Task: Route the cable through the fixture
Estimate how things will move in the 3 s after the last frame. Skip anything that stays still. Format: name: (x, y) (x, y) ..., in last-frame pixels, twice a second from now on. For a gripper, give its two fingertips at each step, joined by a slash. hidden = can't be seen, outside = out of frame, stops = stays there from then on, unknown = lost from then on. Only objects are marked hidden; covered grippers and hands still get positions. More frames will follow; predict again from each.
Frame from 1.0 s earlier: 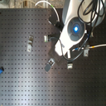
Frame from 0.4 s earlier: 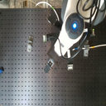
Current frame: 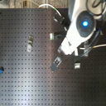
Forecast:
white cable with colored bands: (70, 39) (68, 39) (66, 38) (66, 37) (66, 36) (66, 36) (64, 36)
robot's right gripper: (72, 39)/(72, 38) (68, 39)/(69, 38) (66, 39)/(66, 38) (68, 37)/(69, 37) (68, 35)/(69, 35) (64, 35)/(65, 35) (62, 36)/(63, 36)

